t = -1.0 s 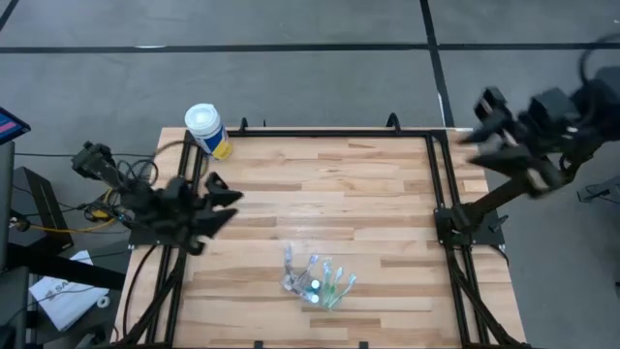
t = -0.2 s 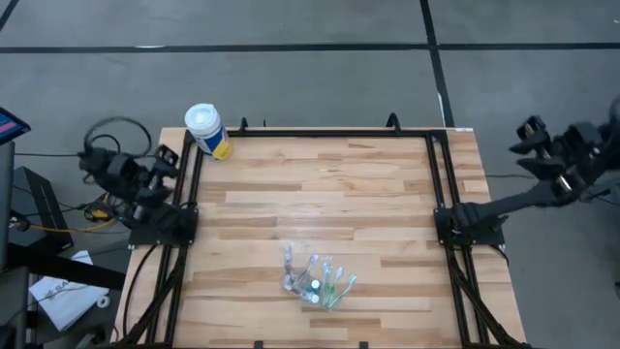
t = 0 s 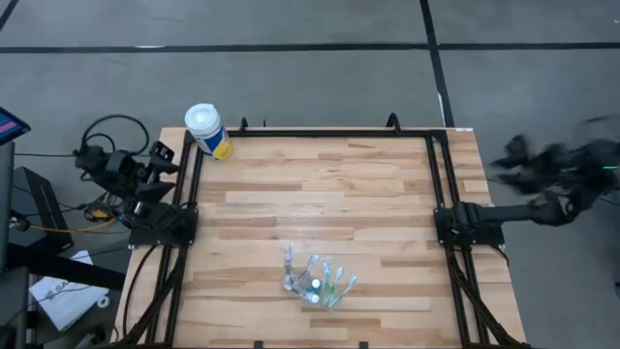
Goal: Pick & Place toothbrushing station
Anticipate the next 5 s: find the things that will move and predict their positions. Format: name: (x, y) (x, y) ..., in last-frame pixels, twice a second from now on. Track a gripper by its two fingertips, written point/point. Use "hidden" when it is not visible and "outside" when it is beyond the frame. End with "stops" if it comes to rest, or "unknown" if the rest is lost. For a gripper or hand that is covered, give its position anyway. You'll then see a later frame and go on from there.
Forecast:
robot's left gripper: (182, 171)/(176, 186) (205, 188)/(202, 203) (226, 223)/(220, 236) (224, 242)/(215, 255) (228, 246)/(219, 258) (230, 244)/(221, 256) (233, 246)/(224, 258) (223, 227)/(214, 239) (212, 201)/(204, 214) (216, 176)/(212, 188) (216, 175)/(213, 188)
robot's right gripper: (491, 178)/(487, 167) (470, 181)/(468, 171) (448, 188)/(446, 178) (425, 193)/(424, 182) (393, 203)/(392, 193) (391, 206)/(389, 196) stops

